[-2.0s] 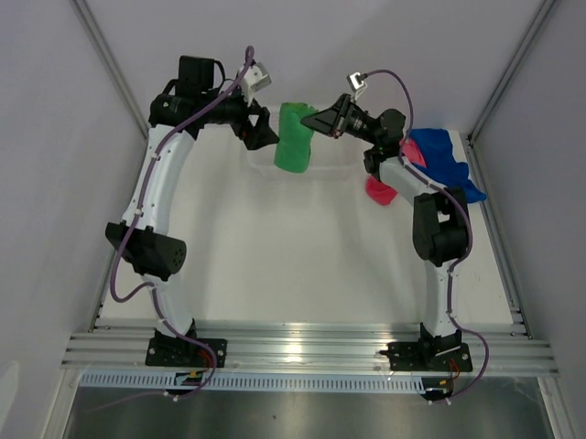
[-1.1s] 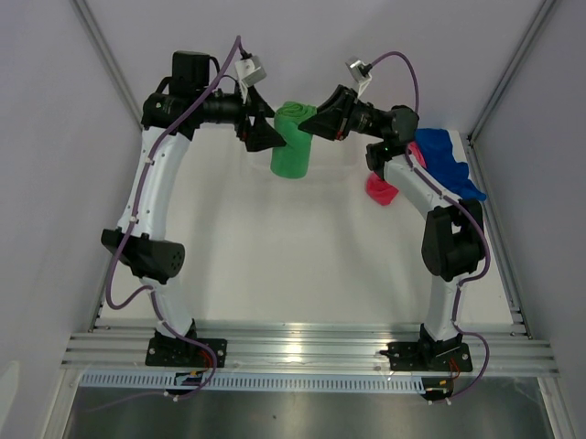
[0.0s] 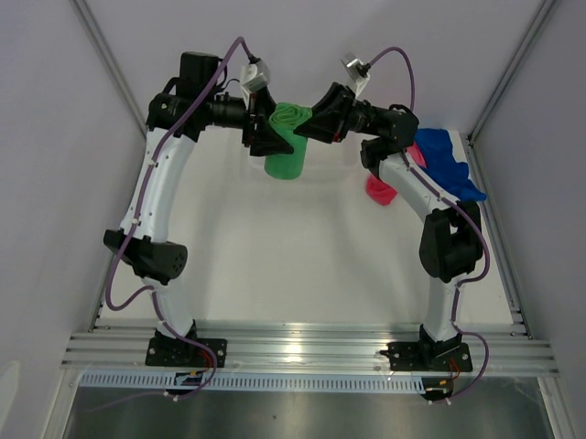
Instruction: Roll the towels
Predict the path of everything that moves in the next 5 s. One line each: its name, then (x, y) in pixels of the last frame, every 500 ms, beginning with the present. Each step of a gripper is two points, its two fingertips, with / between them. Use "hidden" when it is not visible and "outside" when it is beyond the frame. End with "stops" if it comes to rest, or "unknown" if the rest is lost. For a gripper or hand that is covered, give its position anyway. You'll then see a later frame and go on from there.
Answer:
green rolled towel: (287, 141) (286, 141) (286, 139) (288, 133) (288, 129) (288, 127) (287, 126) (297, 119) (305, 124) (308, 145) (301, 153)
robot's left gripper: (294, 127)/(295, 149) (294, 137)/(294, 142) (293, 136)/(293, 140) (294, 128)/(295, 132) (296, 124)/(297, 128) (294, 122)/(295, 126) (291, 119)/(294, 127) (269, 104)/(286, 121) (247, 139)/(269, 148) (234, 149)/(257, 157) (231, 168)/(253, 171)
robot's right gripper: (292, 129)/(290, 125) (292, 128)/(290, 124) (297, 124)/(294, 115) (306, 131)/(308, 117) (290, 139)/(292, 127) (281, 148)/(281, 138) (279, 144)/(278, 141) (294, 129)/(294, 128) (301, 131)/(303, 132) (306, 160)/(309, 161) (301, 169)/(305, 170)

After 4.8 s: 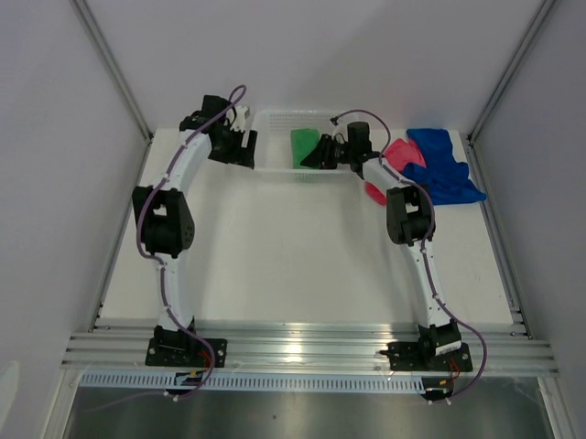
green rolled towel: (305, 152) (294, 156) (283, 161) (275, 164) (279, 157) (277, 152) (277, 166) stops
white plastic basket: (306, 146) (306, 155) (307, 163) (308, 169) (307, 165) stops
robot's left gripper: (230, 162)/(253, 167) (237, 170)/(255, 171) (250, 180)/(255, 180) (253, 183)/(254, 183) stops
robot's right gripper: (302, 165)/(305, 166) (301, 177)/(305, 178) (280, 163)/(283, 166) (270, 174)/(274, 178) (275, 162)/(278, 166) (271, 166)/(275, 170) (271, 182)/(275, 186) (271, 179)/(280, 187) (275, 177)/(288, 185) (278, 174)/(293, 183) (277, 172)/(291, 180)

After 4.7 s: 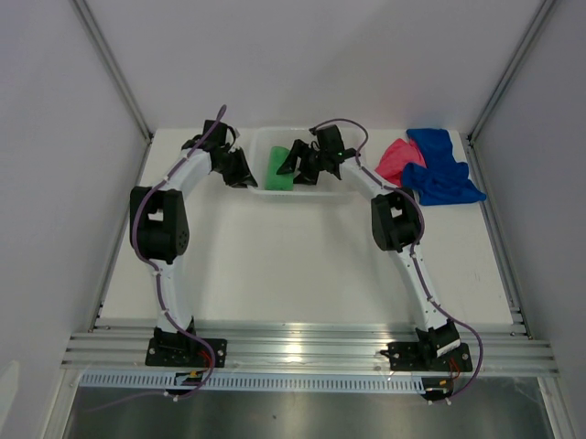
red towel: (395, 170) (395, 170) (395, 170) (395, 170) (395, 170) (394, 170) (393, 170) (400, 164) (422, 145) (357, 210) (248, 248)
robot's left gripper: (254, 186)/(256, 186) (254, 186)/(256, 186) (254, 186)/(256, 185) (258, 183)/(259, 182) (259, 178)/(261, 177) (249, 179)/(267, 172) (220, 146)/(243, 148) (208, 155)/(232, 162) (201, 158)/(227, 166) (172, 194)/(202, 205) (180, 219)/(205, 231)
robot's right gripper: (279, 174)/(293, 182) (276, 170)/(290, 177) (288, 157)/(304, 163) (330, 113)/(357, 116) (375, 122)/(407, 124) (411, 128)/(416, 129) (382, 194)/(397, 202) (385, 195)/(385, 195) (440, 101)/(440, 101) (348, 139)/(348, 139) (265, 208)/(280, 205)

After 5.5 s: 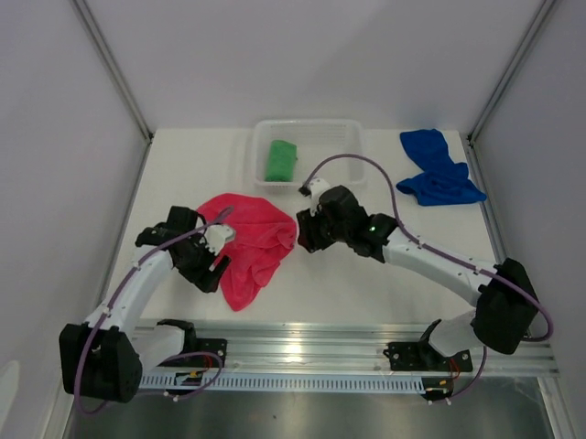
red towel: (247, 241) (248, 241) (248, 241) (262, 239) (286, 237) (303, 238) (305, 237) (308, 235) (314, 241) (299, 259) (295, 253)
robot's left gripper: (197, 274)/(215, 288) (174, 261)/(193, 263) (158, 261)/(180, 262) (159, 258)/(180, 260) (190, 235)/(205, 252) (224, 255)/(225, 277) (234, 269)/(235, 289) (215, 245)/(215, 245) (181, 223)/(181, 223) (163, 212)/(163, 212) (201, 205)/(201, 205)
robot's right gripper: (298, 242)/(309, 235) (249, 308)/(254, 292) (232, 316)/(235, 300) (246, 298)/(246, 298) (338, 233)/(338, 233) (356, 231)/(356, 231) (357, 228)/(357, 228) (382, 213)/(382, 213) (417, 206)/(417, 206) (424, 222)/(424, 222) (390, 212)/(390, 212)

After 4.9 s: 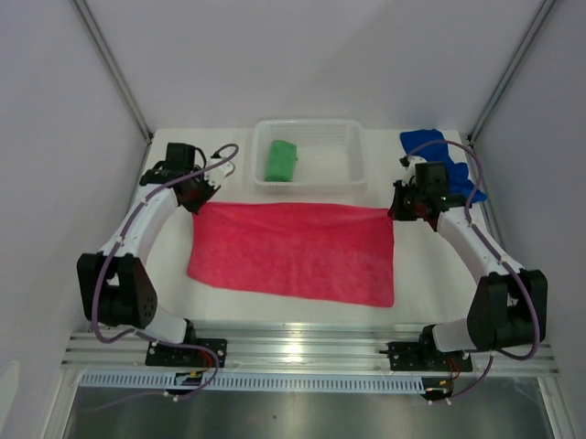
red towel: (295, 252) (296, 260) (294, 264) stops
robot's left gripper: (200, 205)/(200, 205) (198, 228)/(198, 228) (190, 252)/(190, 252) (190, 264)/(190, 264) (191, 269)/(191, 269) (190, 273)/(192, 276) (187, 259)/(192, 268) (190, 260)/(196, 266) (190, 264)/(196, 269) stops
robot's right gripper: (390, 213)/(390, 213) (395, 231)/(395, 231) (389, 261)/(389, 261) (391, 273)/(391, 273) (389, 282)/(389, 282) (385, 280)/(397, 282) (378, 270)/(378, 270) (382, 284)/(382, 284) (389, 291)/(393, 292) (400, 252)/(405, 254) (387, 251)/(388, 251)

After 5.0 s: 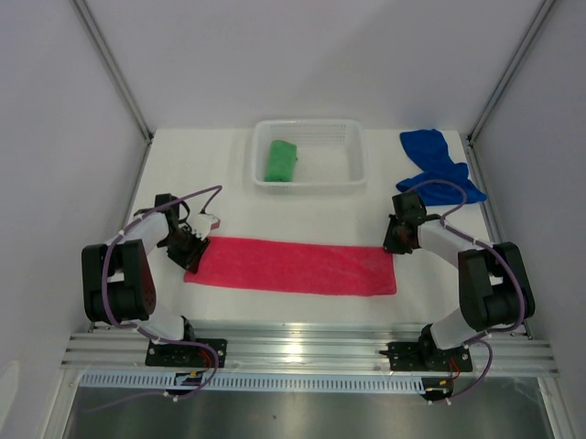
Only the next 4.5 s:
red towel: (290, 266) (291, 265) (292, 266) (293, 266) (293, 266) (301, 265) (322, 265) (325, 265) (307, 264) (290, 266)
robot's left gripper: (190, 266)/(196, 271) (193, 267)/(200, 271) (194, 268)/(201, 273) (194, 265)/(201, 270) (193, 266)/(200, 271) (192, 267)/(199, 271) (194, 264)/(201, 269) (197, 262)/(203, 267) (201, 265)/(208, 269) (206, 270)/(213, 274)
robot's right gripper: (387, 249)/(387, 250) (386, 246)/(387, 247) (390, 285)/(390, 285) (395, 266)/(408, 274) (393, 278)/(399, 281) (394, 277)/(394, 277) (437, 267)/(437, 267) (399, 250)/(399, 250) (312, 255)/(312, 255) (256, 256)/(256, 256)

